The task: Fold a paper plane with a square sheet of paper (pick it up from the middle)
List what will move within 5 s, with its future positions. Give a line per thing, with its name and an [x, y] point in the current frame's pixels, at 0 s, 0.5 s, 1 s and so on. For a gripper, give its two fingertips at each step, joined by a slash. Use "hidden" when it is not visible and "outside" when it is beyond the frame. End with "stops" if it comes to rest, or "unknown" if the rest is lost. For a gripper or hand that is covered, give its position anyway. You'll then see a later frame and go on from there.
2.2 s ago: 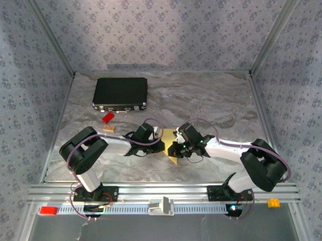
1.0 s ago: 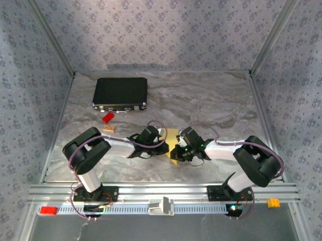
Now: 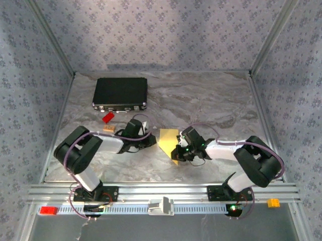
robot's left gripper: [157, 141]/[157, 141] [149, 139]/[151, 138] [146, 141]/[149, 140] [149, 144]/[152, 142] [150, 143]/[154, 141] [154, 141]/[158, 139] [158, 139]/[164, 136] [161, 139]/[166, 136] [166, 136]/[166, 136] [160, 136]/[160, 136] [159, 136]/[160, 135]
robot's right gripper: [172, 158]/[172, 158] [177, 142]/[183, 143] [175, 147]/[180, 148] [174, 149]/[179, 150] [174, 149]/[178, 149] [175, 148]/[176, 148] [177, 146]/[178, 146] [177, 146]/[178, 147] [177, 145]/[180, 145] [181, 145]/[187, 146] [177, 151]/[183, 148]

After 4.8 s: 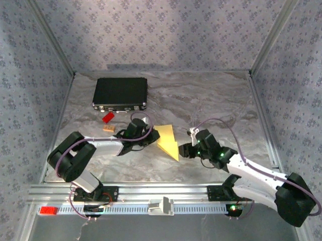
robot's left gripper: [159, 135]/[160, 135] [159, 136]/[161, 135] [161, 135]/[163, 135] [161, 136]/[163, 135] [159, 135]/[165, 132] [161, 135]/[163, 134] stops
robot's right gripper: [179, 148]/[185, 146] [172, 155]/[178, 149] [170, 154]/[175, 148] [171, 152]/[175, 148] [173, 150]/[174, 149] [173, 150]/[175, 149] stops

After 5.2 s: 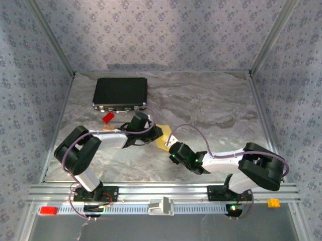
robot's left gripper: [162, 134]/[163, 134] [162, 134]/[163, 134] [160, 135]/[164, 133] [154, 132]/[160, 129] [152, 134]/[159, 130] [154, 136]/[162, 131] [156, 136]/[161, 133] [158, 136]/[158, 136] [158, 136]/[158, 136] [158, 136]/[159, 136] [155, 136]/[160, 133]

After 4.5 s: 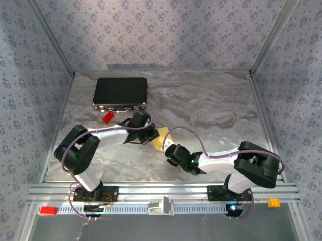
robot's left gripper: [158, 136]/[158, 136] [155, 136]/[160, 133] [149, 133]/[156, 128] [149, 134]/[155, 130] [153, 133]/[154, 132] [159, 136]/[160, 135] [163, 136]/[164, 135] stops

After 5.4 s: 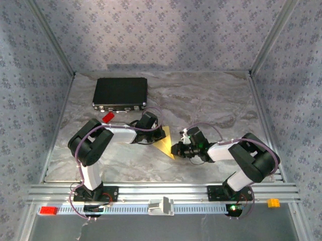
robot's right gripper: [170, 152]/[171, 152] [171, 154]/[172, 154] [172, 155]/[173, 155] [173, 156]/[174, 156] [175, 157]/[177, 158] [167, 148]/[167, 148] [168, 153]/[168, 153] [171, 156]/[172, 156] [176, 161]/[177, 161] [172, 148]/[172, 148] [168, 148]/[168, 148]

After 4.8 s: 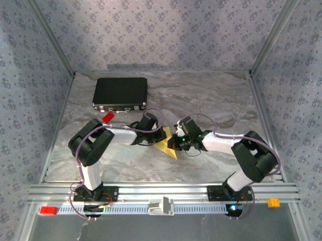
robot's left gripper: [166, 137]/[166, 137] [166, 138]/[166, 138] [168, 138]/[168, 138] [166, 139]/[166, 139] [160, 133]/[160, 133] [154, 129]/[154, 129] [156, 127]/[156, 127] [164, 139]/[164, 139] stops
robot's right gripper: [168, 146]/[168, 146] [169, 149]/[169, 149] [168, 149]/[168, 149] [169, 150]/[169, 150] [168, 150]/[169, 150] [169, 151]/[169, 151] [169, 151]/[169, 151] [168, 152]/[169, 152] [163, 145]/[163, 145] [168, 152]/[169, 152] [177, 159]/[177, 159]

